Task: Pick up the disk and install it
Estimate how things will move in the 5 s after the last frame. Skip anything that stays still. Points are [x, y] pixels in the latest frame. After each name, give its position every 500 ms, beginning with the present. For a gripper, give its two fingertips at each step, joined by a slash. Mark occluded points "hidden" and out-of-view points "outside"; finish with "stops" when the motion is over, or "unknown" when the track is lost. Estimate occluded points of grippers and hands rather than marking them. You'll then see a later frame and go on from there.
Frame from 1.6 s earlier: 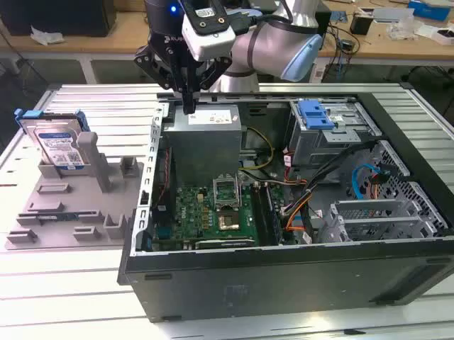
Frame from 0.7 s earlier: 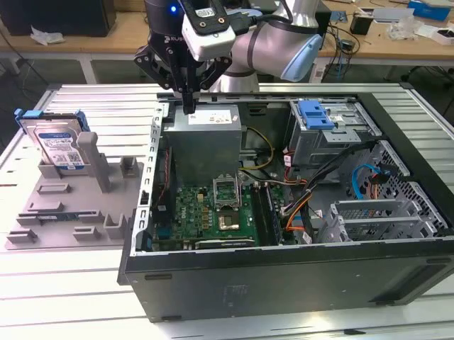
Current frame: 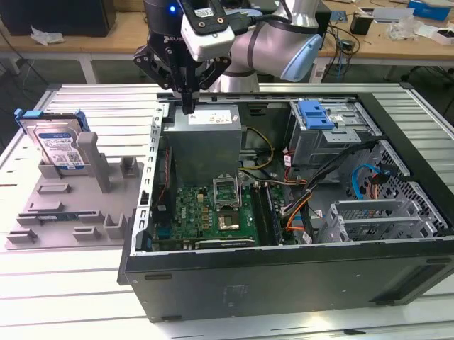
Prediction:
gripper: [188, 111]/[187, 111] [178, 108]/[177, 108] [165, 105]/[165, 105] [153, 102]/[153, 102] [137, 100]/[137, 100] [121, 98]/[120, 98] [106, 97]/[106, 97] [92, 95]/[92, 95] [79, 93]/[78, 93] [66, 92]/[66, 92] [52, 90]/[52, 90]

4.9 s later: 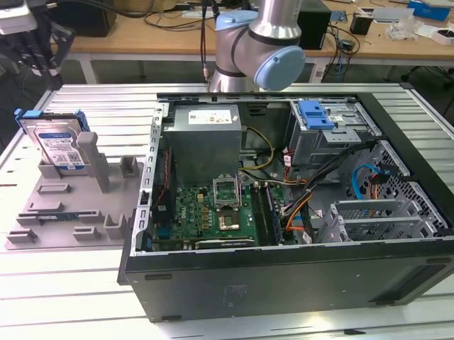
gripper: [55, 90]/[54, 90] [44, 88]/[44, 88] [39, 87]/[39, 87] [39, 87]/[39, 87] [39, 87]/[39, 87] [40, 87]/[39, 87] [39, 87]/[39, 87] [39, 86]/[38, 87] [34, 86]/[34, 87] [30, 87]/[30, 87] [28, 88]/[28, 88]

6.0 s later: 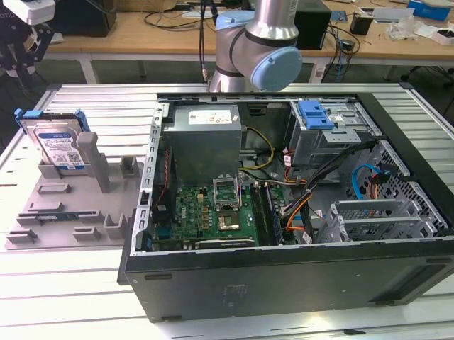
gripper: [28, 90]/[27, 90] [28, 91]/[28, 91] [36, 90]/[20, 95] [39, 89]/[16, 98] [40, 89]/[15, 99] [40, 89]/[16, 100] [40, 89]/[19, 101] [40, 89]/[21, 101] [40, 89]/[23, 102] stops

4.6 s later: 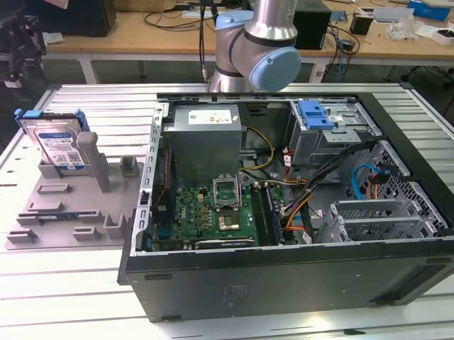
gripper: [39, 89]/[26, 102] [39, 89]/[27, 102] [39, 89]/[27, 102] [37, 89]/[25, 102] [36, 91]/[24, 105] [36, 92]/[25, 106] [35, 93]/[24, 107] [36, 95]/[25, 109] [36, 95]/[26, 109] [34, 95]/[23, 109] [32, 96]/[21, 111]

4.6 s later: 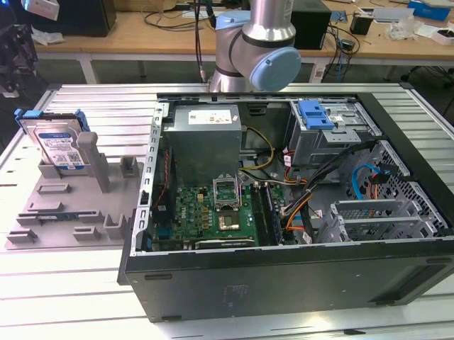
gripper: [34, 95]/[23, 110] [31, 98]/[20, 113] [32, 101]/[21, 117] [35, 102]/[24, 118] [37, 104]/[25, 119] [37, 106]/[26, 122] [38, 108]/[27, 124] stops

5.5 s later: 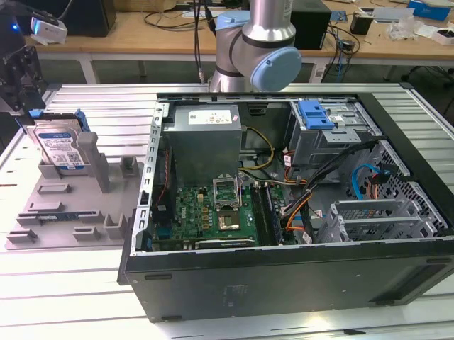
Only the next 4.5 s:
gripper: [37, 111]/[27, 126] [37, 112]/[28, 126] [38, 112]/[28, 127] [38, 114]/[28, 128] [40, 115]/[30, 130] [41, 117]/[31, 132] [42, 118]/[32, 133] stops

